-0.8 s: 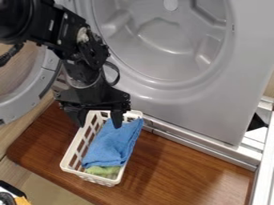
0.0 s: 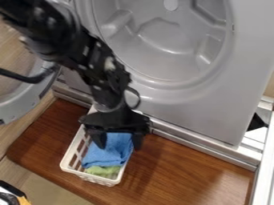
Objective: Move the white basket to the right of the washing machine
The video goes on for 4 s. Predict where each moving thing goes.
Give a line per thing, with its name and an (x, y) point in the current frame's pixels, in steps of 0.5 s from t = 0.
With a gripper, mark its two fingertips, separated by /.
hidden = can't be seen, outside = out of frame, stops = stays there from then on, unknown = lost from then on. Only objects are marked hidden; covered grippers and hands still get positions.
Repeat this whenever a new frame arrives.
white plastic basket: (102, 147) (100, 148) (97, 149) (95, 150) (126, 155) (165, 160) (202, 166) (208, 171) (212, 174)
blue cloth: (113, 144) (110, 146) (106, 149) (103, 151) (134, 155) (172, 160) (208, 167) (214, 173) (215, 178)
green cloth: (104, 168) (103, 170) (102, 172) (101, 175) (131, 181) (168, 189) (203, 197) (203, 202) (201, 202)
black robot gripper: (102, 149)/(137, 150) (106, 152)/(134, 155) (110, 156)/(131, 159) (114, 160)/(128, 164) (145, 166)/(158, 171) (183, 173)/(196, 180) (220, 182)/(232, 189) (225, 193)/(240, 201) (213, 193)/(247, 203)

